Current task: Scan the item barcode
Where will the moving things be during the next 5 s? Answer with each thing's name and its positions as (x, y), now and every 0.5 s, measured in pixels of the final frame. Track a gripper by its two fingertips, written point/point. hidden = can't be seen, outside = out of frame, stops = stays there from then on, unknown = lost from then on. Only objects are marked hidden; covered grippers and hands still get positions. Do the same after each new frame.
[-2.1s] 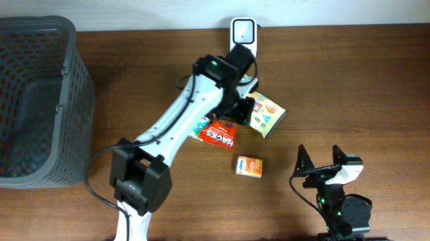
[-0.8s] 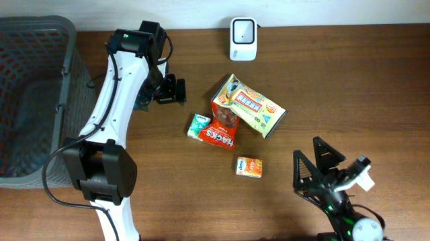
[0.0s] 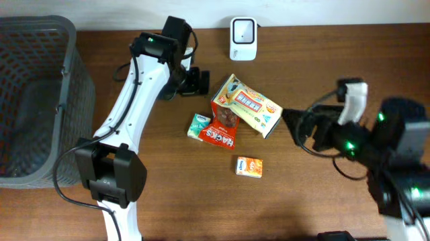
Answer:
yellow wipes packet: (249, 105) (249, 105) (252, 106) (249, 106) (230, 94) (228, 99) (226, 103) (226, 107) (238, 110) (263, 112) (263, 114)
red Hacks candy bag: (221, 126) (221, 126) (222, 128) (216, 131) (201, 110) (206, 114) (209, 116) stops
teal tissue pack: (199, 127) (199, 127) (199, 127) (196, 125) (191, 122) stops
robot's left gripper: (174, 95)/(206, 93) (202, 93)/(229, 89) (220, 103)/(230, 101) (221, 101)/(221, 101) (210, 84)/(210, 84) (212, 90)/(212, 90) (212, 91)/(212, 91) (187, 92)/(212, 84) (164, 90)/(190, 79) (183, 93)/(203, 89) (217, 106)/(217, 106)
robot's right gripper: (284, 111)/(312, 108) (273, 117)/(299, 121) (278, 121)/(307, 126) (277, 127)/(305, 134) (252, 123)/(274, 117) (220, 127)/(247, 113) (233, 120)/(241, 117) (237, 119)/(237, 119) (250, 109)/(250, 109) (285, 111)/(291, 114) (284, 99)/(312, 109)

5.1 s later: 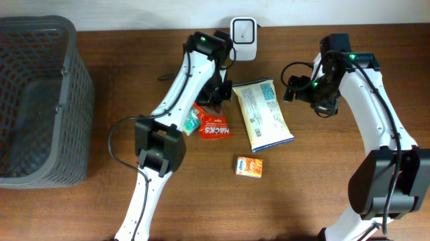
yellow wipes packet: (263, 114) (263, 114) (263, 114) (261, 115) (250, 117) (250, 117) (251, 118) (255, 122) (214, 97) (199, 94) hidden
red Hacks candy bag: (211, 118) (202, 117) (193, 116) (185, 116) stops
teal tissue pack: (191, 122) (182, 122) (173, 122) (165, 122) (165, 122) (165, 122) (165, 122) (165, 122) hidden hidden hidden
robot's left gripper: (220, 110)/(220, 110) (194, 111)/(194, 111) (200, 102)/(205, 101) (221, 121)/(224, 121) (215, 121)/(225, 120) (211, 115)/(239, 114) (231, 115)/(247, 114) (237, 121)/(237, 121) (208, 88)/(208, 88) (197, 81)/(197, 81) (187, 70)/(187, 70)
robot's right gripper: (285, 99)/(314, 109) (291, 102)/(321, 111) (291, 98)/(317, 106) (284, 116)/(293, 119) (262, 123)/(271, 125) (282, 112)/(302, 116) (304, 111)/(328, 118) stops

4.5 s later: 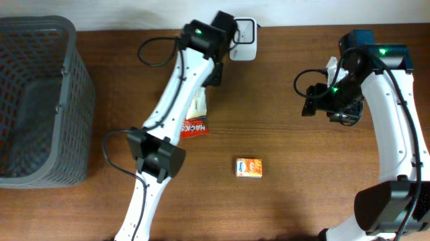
yellow wipes packet: (199, 94) hidden hidden hidden (236, 109) (236, 109) (234, 108) (232, 108) (232, 108) (230, 108) (246, 110)
robot's left gripper: (197, 81)/(197, 81) (187, 70)/(187, 70) (217, 81)/(217, 81) (239, 104)/(259, 108) (190, 66)/(220, 61) (165, 60)/(198, 56) (164, 71)/(196, 67) (161, 70)/(193, 67) (165, 78)/(194, 76) (163, 86)/(193, 84) (156, 86)/(187, 84)
robot's right gripper: (303, 114)/(329, 119) (303, 114)/(329, 119) (302, 114)/(329, 119) (301, 114)/(330, 120) (279, 96)/(308, 104) (234, 89)/(259, 101) (226, 101)/(244, 110) (239, 108)/(239, 108) (217, 103)/(243, 114) (209, 100)/(234, 113) (228, 102)/(253, 116)

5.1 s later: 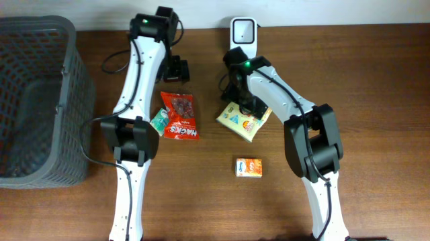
yellow wipes packet: (250, 110) (263, 117) (265, 114) (256, 65) (245, 26) (240, 20) (252, 21) (320, 26) (398, 99) (412, 117) (422, 129)
robot's right gripper: (233, 102)/(257, 115) (245, 113)/(273, 121) (264, 116)/(264, 116) (251, 63)/(252, 63) (239, 6)/(240, 6) (239, 13)/(239, 13) (241, 15)/(241, 15) (335, 35)/(335, 35) (401, 91)/(403, 92) (422, 114)/outside outside

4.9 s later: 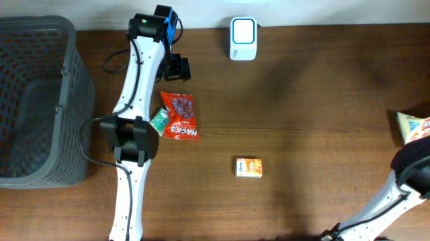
red Hacks candy bag: (180, 116) (180, 116) (180, 116) (180, 116) (180, 116) (180, 116) (180, 116) (184, 117) (184, 111) (181, 103) (181, 101)
robot's left gripper: (153, 85)/(184, 81) (153, 85)/(184, 81) (153, 85)/(184, 81) (176, 91)/(203, 86) (188, 103)/(220, 104) (166, 122)/(198, 123) (167, 118)/(193, 115) (183, 121)/(183, 121) (180, 111)/(180, 111) (173, 98)/(173, 98) (192, 111)/(200, 115)
robot's right gripper: outside (334, 52)/(373, 65) (245, 88)/(280, 88) (245, 88)/(280, 89) (261, 91)/(297, 88) (298, 76)/(334, 80) stops

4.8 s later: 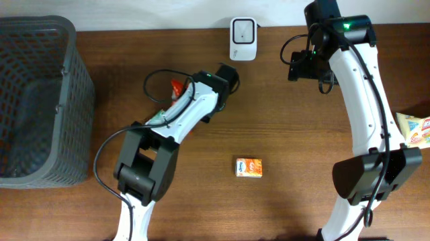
red Hacks candy bag: (179, 98) (185, 106) (192, 114) (193, 116) (191, 116) (173, 103) (164, 86) (174, 103) (177, 110) stops
robot's left gripper: (182, 110)/(182, 110) (194, 115)/(204, 121) (163, 101)/(194, 98) (179, 103)/(206, 99) (191, 105)/(198, 104) (168, 83)/(170, 83) (166, 82)/(168, 83) (182, 97)/(208, 104) (117, 60)/(156, 51) (64, 68)/(103, 47) (51, 73)/(88, 51)
robot's right gripper: (298, 76)/(335, 80) (298, 76)/(335, 80) (298, 76)/(335, 80) (298, 76)/(335, 80) (298, 76)/(335, 80) (298, 76)/(335, 80) (298, 76)/(334, 80) (298, 76)/(335, 80) (297, 74)/(333, 79) (224, 83)/(256, 79) (163, 122)/(189, 104)

